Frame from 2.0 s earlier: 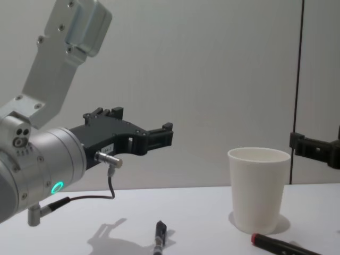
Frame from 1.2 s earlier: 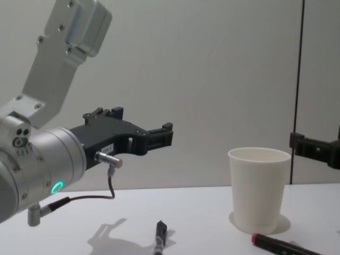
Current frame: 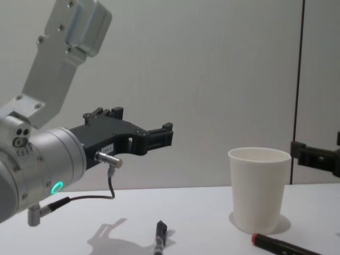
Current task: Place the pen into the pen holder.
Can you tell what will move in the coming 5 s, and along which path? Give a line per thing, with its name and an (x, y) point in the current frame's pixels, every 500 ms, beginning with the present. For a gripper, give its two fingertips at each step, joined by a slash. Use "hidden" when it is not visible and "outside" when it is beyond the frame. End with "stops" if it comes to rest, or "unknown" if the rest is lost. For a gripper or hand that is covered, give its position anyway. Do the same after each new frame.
right gripper: (296, 149)/(339, 139) (312, 163)/(339, 154) (322, 191)/(339, 181) (319, 214)/(339, 201) (318, 225)/(339, 214) (319, 230)/(339, 220) (319, 234)/(339, 227) (319, 240)/(339, 234) (319, 245)/(339, 239) stops

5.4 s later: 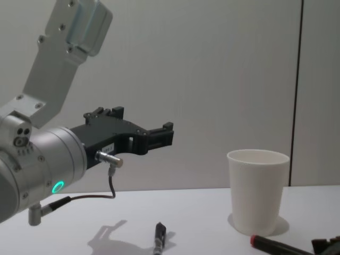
black marker with red ends: (295, 253) (295, 253) (295, 253) (295, 253) (296, 253) (292, 249) (287, 243) (281, 237) (284, 199) (288, 153) (293, 107)
right gripper: (317, 246)/(339, 241) (316, 245)/(339, 241) (313, 246)/(337, 242) (311, 247)/(335, 243) (309, 248)/(329, 246) (299, 245)/(316, 241) (288, 240)/(302, 235) (276, 236)/(288, 229) (275, 196)/(286, 189) (276, 147)/(288, 141) (278, 97)/(290, 93)

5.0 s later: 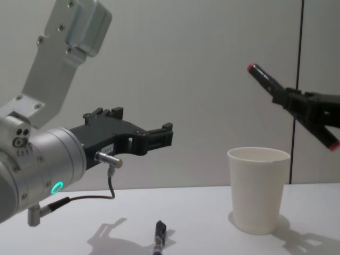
black marker with red ends: (293, 107) (290, 88) (278, 82) (266, 88) (256, 94) (246, 103) (241, 129) (240, 165) (254, 172) (262, 177) (262, 177)
right gripper: (278, 97)/(290, 93) (276, 79)/(289, 75) (267, 74)/(279, 70) (254, 80)/(267, 74) (245, 88)/(257, 81) (235, 97)/(247, 91) (228, 106)/(241, 99) (223, 113)/(239, 105) (216, 116)/(246, 104) (223, 114)/(262, 101) (247, 108)/(288, 99)

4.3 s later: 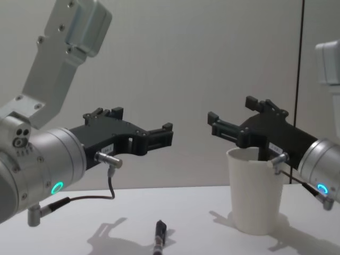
left gripper: (118, 111)/(168, 127) (118, 111)/(168, 127) (118, 111)/(168, 127) (118, 111)/(168, 127) (118, 111)/(168, 127) (118, 111)/(168, 127) (118, 117)/(169, 133) (117, 127)/(170, 142) (117, 146)/(172, 161) (120, 171)/(178, 186) (131, 191)/(190, 206)
right gripper: (212, 118)/(251, 103) (239, 108)/(279, 99) (257, 112)/(299, 104) (273, 120)/(318, 113) (285, 128)/(331, 121) (292, 136)/(338, 129) (295, 140)/(339, 132) stops

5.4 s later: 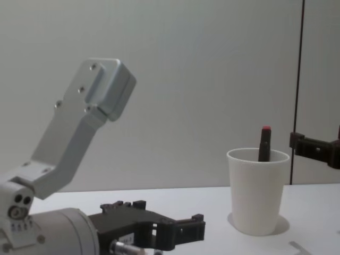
black retractable pen: (159, 249) (159, 249) (159, 249) (159, 249) (159, 249) (159, 249) (159, 249) (159, 249) (159, 249) (159, 249) (166, 251)
left gripper: (140, 205)/(199, 219) (135, 216)/(193, 229) (129, 227)/(188, 239) (130, 229)/(189, 241) (130, 230)/(190, 244) (131, 235)/(191, 248) (131, 241)/(192, 253) (133, 245)/(190, 254) (137, 248)/(185, 254) (147, 251)/(173, 254) (154, 252)/(167, 254)

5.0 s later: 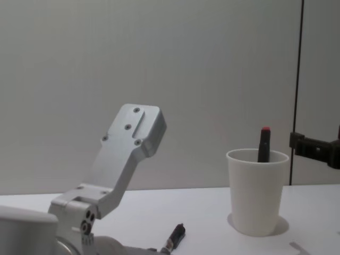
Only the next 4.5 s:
black retractable pen: (166, 251) (163, 247) (129, 196) (111, 150) (136, 122) (181, 120) (206, 123) (231, 126) (234, 126) (235, 125)
left gripper: (154, 252)/(167, 254) (150, 248)/(165, 251) (117, 197)/(131, 201) (98, 152)/(112, 155) (122, 124)/(135, 126) (166, 122)/(180, 124) (190, 125)/(203, 128) (213, 128)/(227, 131) (216, 127)/(230, 130) (217, 127)/(230, 130)
right gripper: (295, 140)/(339, 132) (295, 140)/(339, 132) (295, 140)/(339, 132) (295, 140)/(339, 132) (295, 140)/(339, 132) (295, 140)/(339, 132) (295, 140)/(339, 132) (295, 140)/(339, 132) (301, 135)/(339, 129) (308, 125)/(339, 122)

